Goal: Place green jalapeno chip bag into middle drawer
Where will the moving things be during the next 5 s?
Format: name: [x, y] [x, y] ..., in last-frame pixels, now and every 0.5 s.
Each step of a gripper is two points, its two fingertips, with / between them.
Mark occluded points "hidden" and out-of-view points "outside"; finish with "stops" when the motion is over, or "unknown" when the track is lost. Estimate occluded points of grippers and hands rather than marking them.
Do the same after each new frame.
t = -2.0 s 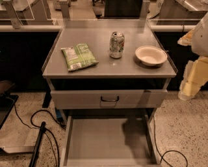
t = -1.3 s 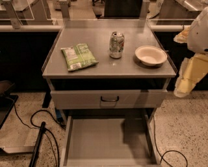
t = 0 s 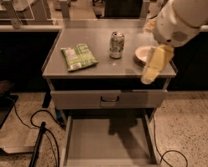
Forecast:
robot gripper: [146, 82]/[144, 29] [121, 75]/[118, 24] [107, 71]/[102, 22] [99, 67]/[92, 21] [91, 64]/[82, 19] [87, 61]/[77, 18] [89, 62]/[79, 20] [89, 62]/[79, 23] [89, 62]/[81, 24] [87, 63]/[79, 27] [85, 64]/[77, 30]

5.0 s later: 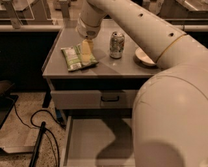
green jalapeno chip bag: [79, 57] [79, 57] [79, 57] [79, 57] [79, 57] [76, 54] [74, 51] [74, 51] [76, 52] [77, 55] [77, 61]
robot gripper: [85, 64]/[77, 30] [85, 66]/[76, 33] [86, 68]/[76, 36] [87, 69]/[78, 38] [87, 68]/[78, 41] [84, 62]/[80, 49] [83, 58]/[81, 53] [83, 57]/[81, 53] [83, 55]/[81, 51] [83, 54]/[82, 50] [84, 58]/[82, 53]

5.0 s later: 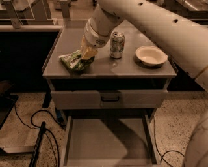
green jalapeno chip bag: [77, 61] [82, 69] [87, 77] [92, 85] [95, 92] [103, 115] [106, 131] [105, 136] [102, 138] [99, 142] [100, 142]
robot gripper: [84, 58]/[82, 53] [88, 66]/[87, 61] [93, 74]/[91, 68] [96, 82]/[95, 76] [99, 89]/[98, 83] [108, 114]/[108, 108] [110, 131]/[111, 125] [109, 137]/[110, 130] [106, 138]/[107, 133] [103, 142]/[104, 136] [104, 142]/[106, 137]

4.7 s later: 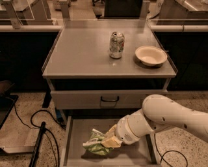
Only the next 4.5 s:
green jalapeno chip bag: [98, 143] [101, 142] [103, 141] [102, 141] [97, 143] [93, 145] [91, 147] [92, 148] stops
robot gripper: [102, 143]/[104, 138] [106, 142]/[107, 137] [107, 141]/[108, 137] [106, 142]/[107, 137] [101, 143]/[102, 138] [97, 144]/[98, 140] [95, 146]/[96, 142] [96, 147]/[97, 143] stops

